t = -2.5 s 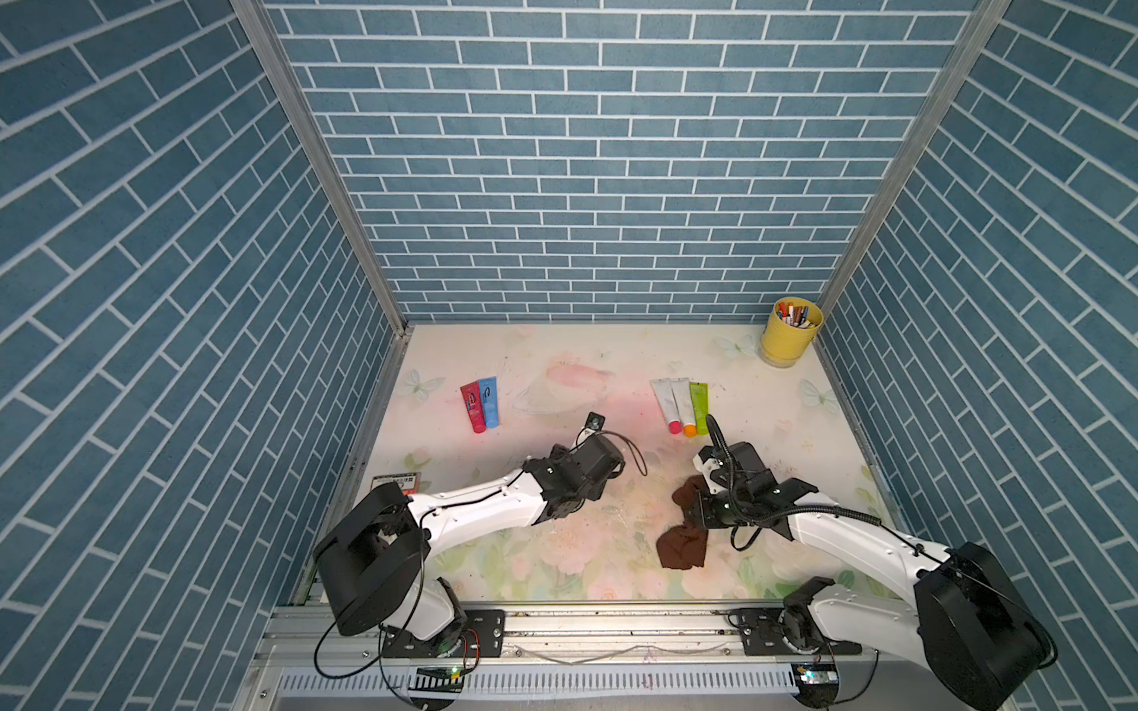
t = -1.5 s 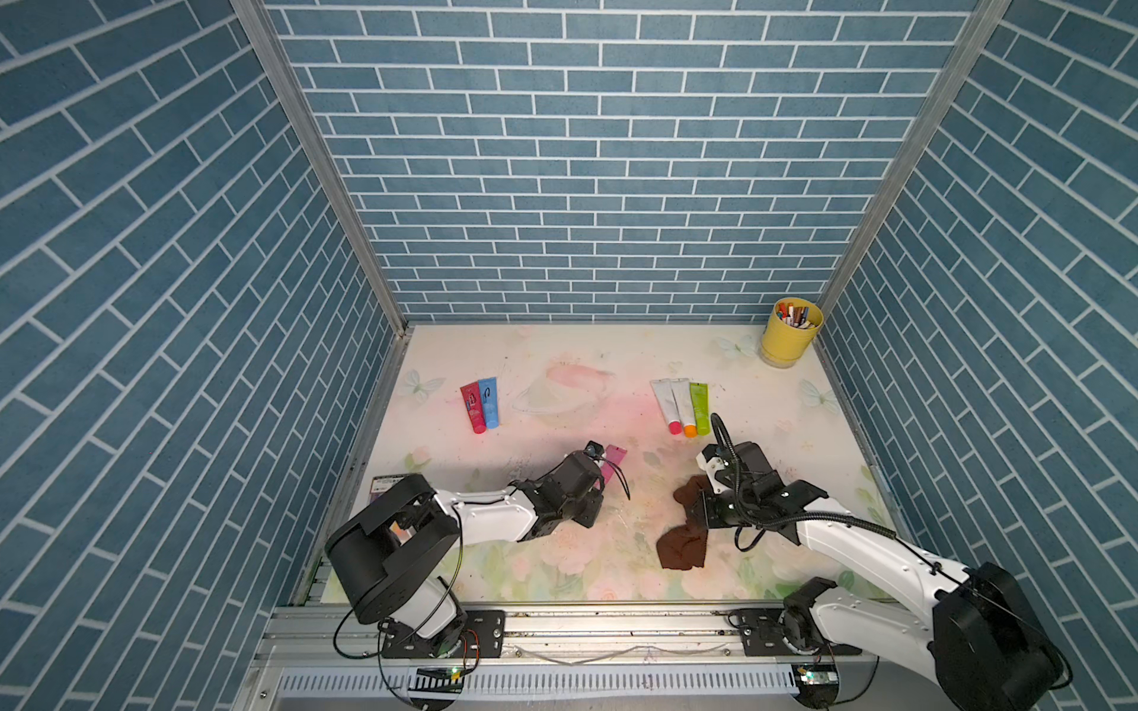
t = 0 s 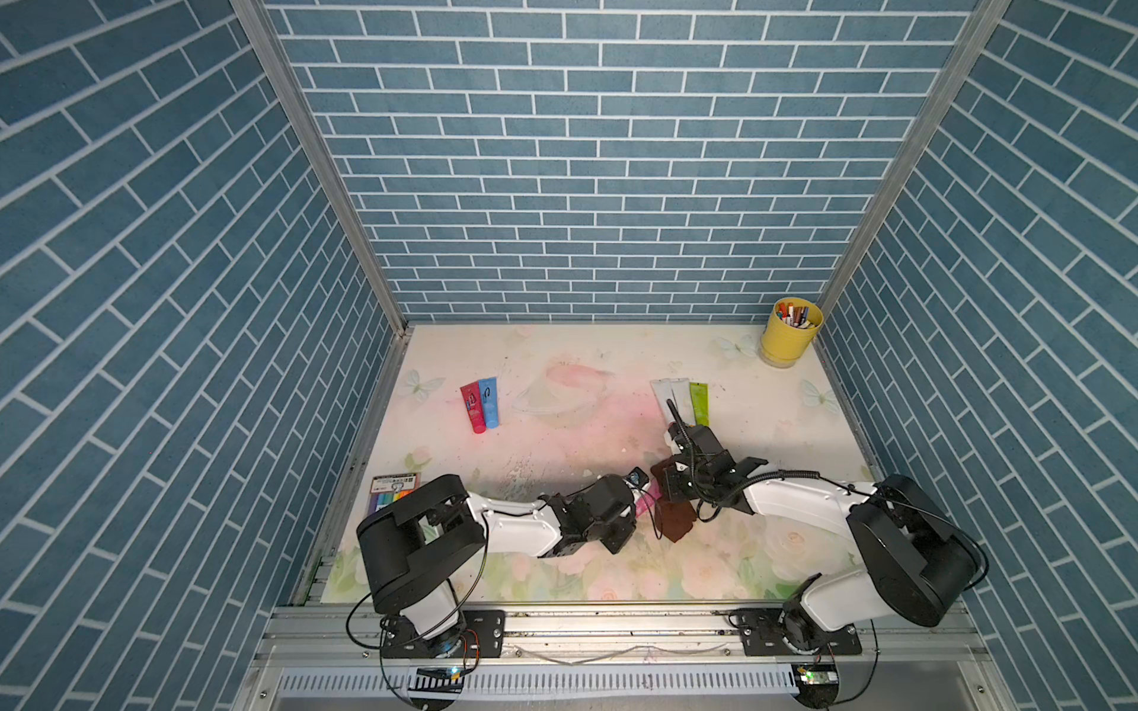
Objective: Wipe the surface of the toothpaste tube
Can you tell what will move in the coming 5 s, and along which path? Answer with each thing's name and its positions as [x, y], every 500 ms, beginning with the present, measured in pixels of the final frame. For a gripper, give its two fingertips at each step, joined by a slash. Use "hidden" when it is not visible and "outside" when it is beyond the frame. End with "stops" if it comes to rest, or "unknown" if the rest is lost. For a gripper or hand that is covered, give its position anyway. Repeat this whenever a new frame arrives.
brown cloth: [674, 501] [673, 502] [672, 504] [670, 505] [656, 522] [663, 516] [667, 512] [664, 512] [658, 518] stops
robot's right gripper: [663, 486]/[665, 485] [637, 504]/[639, 504] [662, 493]/[664, 494] [667, 494]/[669, 494] [636, 520]/[638, 520] [672, 488]/[674, 488] [671, 499]/[674, 499] [656, 497]/[658, 497] [642, 499]/[645, 499] [629, 512]/[630, 512] [657, 502]/[659, 502]

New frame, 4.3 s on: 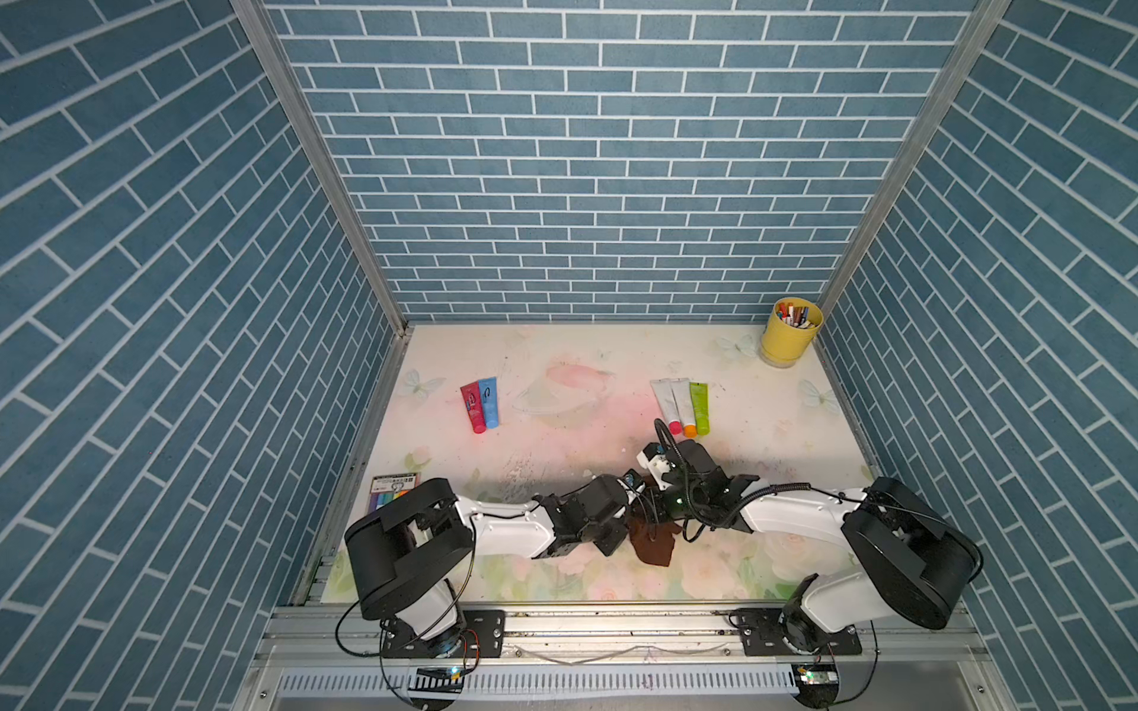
pink toothpaste tube: [635, 508] [635, 508] [635, 508] [635, 508] [635, 508] [635, 508] [635, 508] [635, 508] [635, 508] [639, 503] [643, 481]
brown cloth: [653, 526] [654, 523] [660, 515] [654, 526] [657, 521] [659, 520] [656, 527] [656, 526] [656, 525] [665, 515] [673, 510]
robot's left gripper: [618, 517]/[628, 527] [619, 516]/[628, 526] [619, 516]/[629, 526] [619, 516]/[629, 526] [619, 516]/[629, 526] [620, 517]/[630, 528] [620, 517]/[630, 527] [623, 513]/[632, 523] [618, 517]/[627, 527] [621, 514]/[631, 524] [609, 498]/[620, 505]
robot's right gripper: [628, 512]/[630, 512] [641, 506]/[643, 506] [659, 502]/[661, 502] [634, 522]/[636, 522] [662, 500]/[664, 500] [641, 507]/[643, 506] [646, 501]/[648, 501] [661, 492]/[663, 492] [639, 504]/[641, 503] [673, 487]/[675, 487] [690, 503]/[692, 503]

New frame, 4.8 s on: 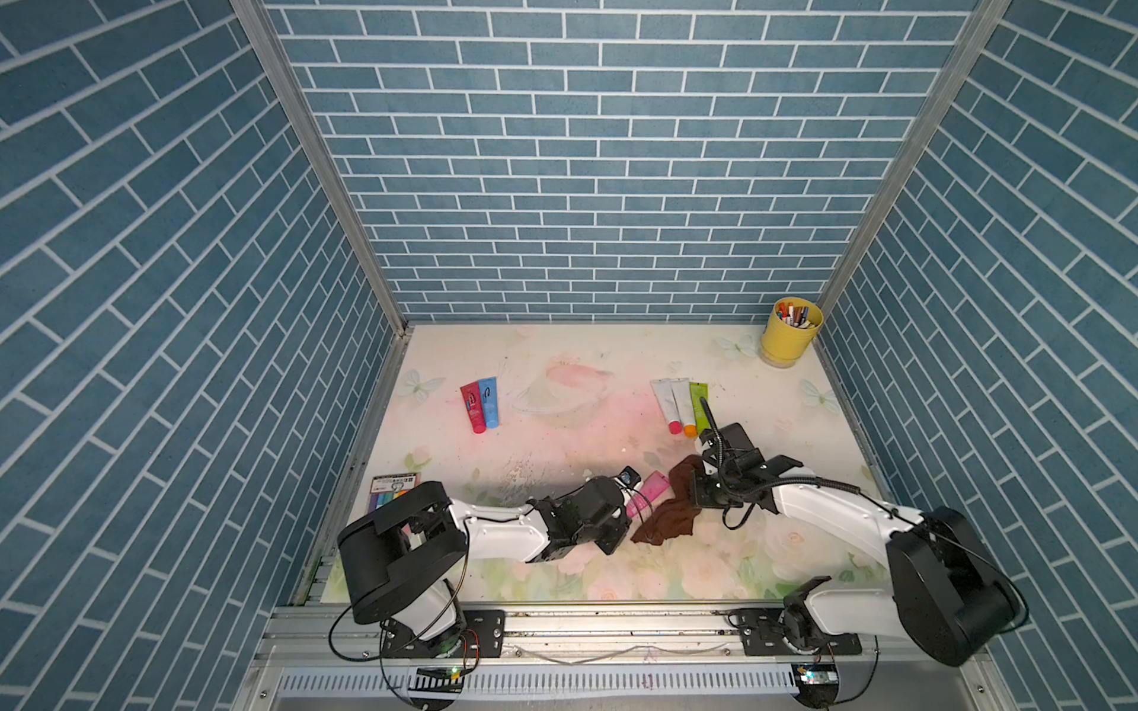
pink toothpaste tube: [644, 498] [643, 456] [642, 414] [653, 412] [649, 412] [647, 414] [648, 413] stops
robot's left gripper: [619, 512]/[629, 522] [607, 467]/[619, 471] [630, 436]/[642, 436] [641, 431]/[653, 431] [637, 432]/[657, 431] [622, 417]/[649, 415] [641, 423]/[662, 422] [639, 416]/[659, 414] [642, 407]/[662, 406] [645, 406]/[665, 406] [604, 403]/[634, 404]
robot's right gripper: [689, 494]/[692, 494] [684, 531]/[687, 531] stops

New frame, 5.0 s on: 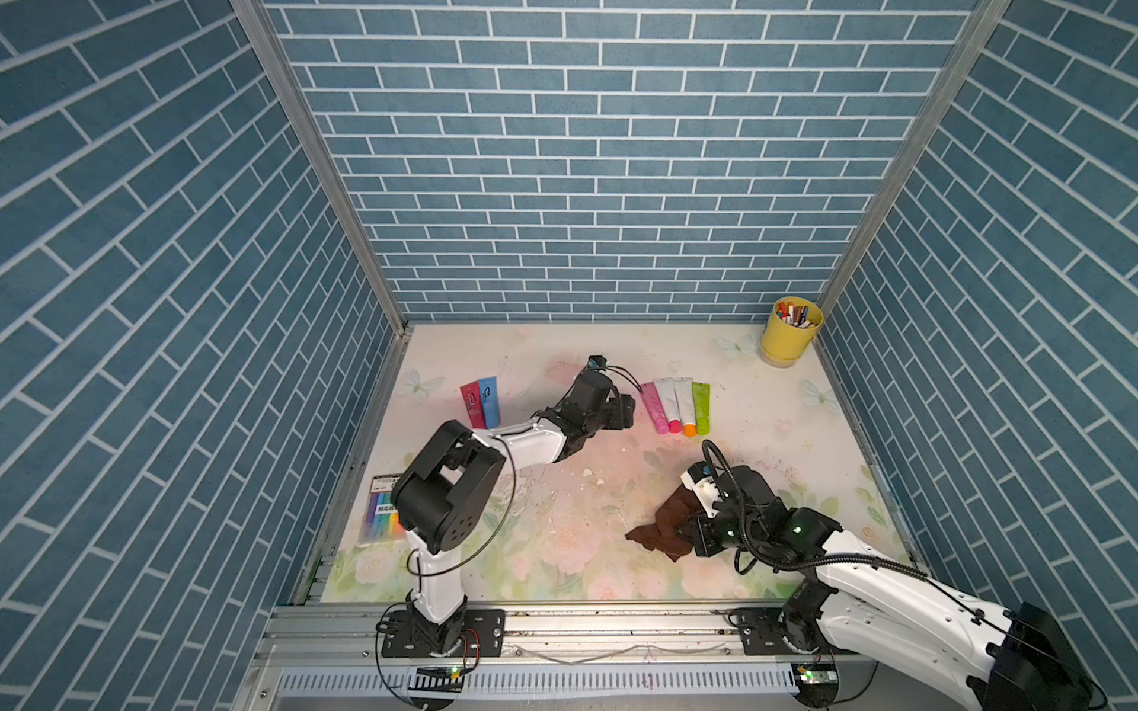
blue toothpaste tube: [489, 402] hidden hidden hidden hidden [629, 453] [640, 483] [645, 507] stops
brown cloth: [670, 526] [670, 525] [670, 524] [670, 524] [670, 524] [688, 514] [693, 507] [685, 503] stops
robot's left gripper: [605, 403]/[634, 404] [533, 401]/[562, 400] [482, 412]/[504, 407] [483, 414]/[505, 409] [495, 415]/[506, 412] [580, 446]/[592, 450] [617, 501]/[628, 510] [624, 517]/[634, 527] stops
robot's right gripper: [676, 531]/[678, 530] [681, 526]/[683, 525] [681, 525]/[683, 525] [681, 526]/[683, 526] [681, 527]/[683, 526] [706, 502]/[708, 502] [702, 488]/[705, 488] [674, 484]/[676, 484] [659, 485]/[661, 485] [639, 491]/[641, 491] [671, 486]/[673, 487]

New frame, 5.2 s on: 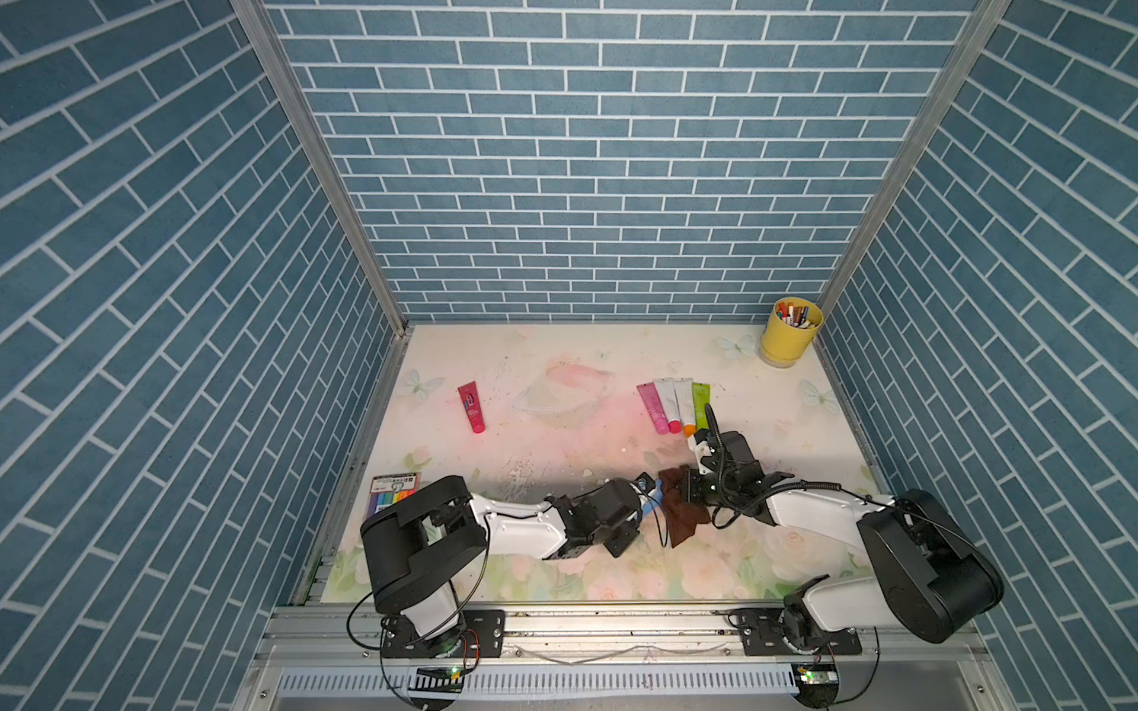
brown cloth: [683, 505] [664, 521] [665, 518] [673, 511] [663, 519] [667, 512] [664, 515] [660, 520] [653, 513] [667, 501] [667, 505]
robot's right gripper: [673, 488]/[675, 489] [636, 509]/[638, 508] [656, 491]/[658, 491] [669, 494]/[672, 494] [642, 504]/[644, 503] [660, 493]/[669, 492] [649, 510]/[668, 506] [642, 514]/[647, 513] [640, 503]/[644, 502] [653, 493]/[656, 492] [672, 495]/[675, 495]

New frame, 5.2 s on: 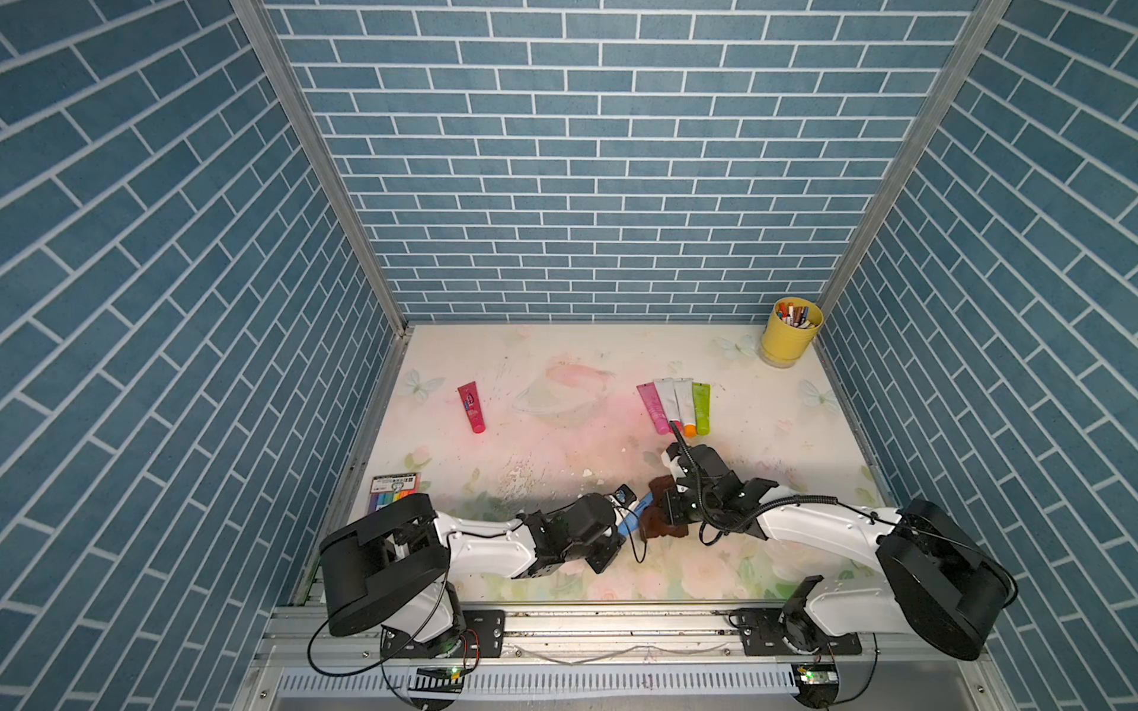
blue toothpaste tube: [631, 517] [626, 517] [623, 500] [618, 489] [615, 489] [615, 489] [615, 489] hidden hidden hidden hidden
robot's left gripper: [614, 530]/[623, 541] [614, 530]/[623, 541] [607, 521]/[617, 530] [588, 507]/[613, 521] [605, 468]/[630, 476] [601, 474]/[616, 482] [603, 481]/[618, 488] [616, 493]/[621, 496] [571, 466]/[577, 468] [596, 468]/[606, 474] [613, 461]/[636, 472]
robot's right gripper: [657, 507]/[660, 506] [640, 515]/[643, 515] [681, 494]/[684, 495] [702, 501]/[706, 501] [699, 507]/[703, 507] [697, 508]/[700, 508] stops

